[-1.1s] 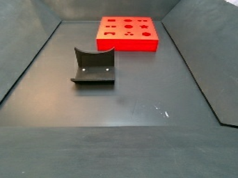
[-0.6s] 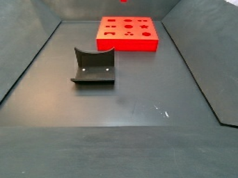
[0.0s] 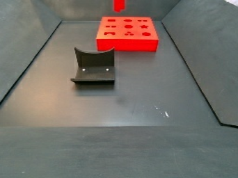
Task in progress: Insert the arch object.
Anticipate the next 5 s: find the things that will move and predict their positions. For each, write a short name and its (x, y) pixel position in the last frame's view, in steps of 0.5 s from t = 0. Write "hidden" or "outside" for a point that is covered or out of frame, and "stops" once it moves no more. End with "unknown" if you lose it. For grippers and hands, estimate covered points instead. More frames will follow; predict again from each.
red arch peg: (119, 2) (115, 6) (114, 7) (113, 9) (113, 10) (114, 11) (113, 11) (110, 10) (109, 10) (108, 11) (108, 13)

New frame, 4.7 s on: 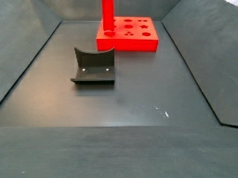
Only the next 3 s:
red arch peg: (108, 12) (108, 14) (109, 16) (109, 16) (109, 16) (109, 16) (110, 19)

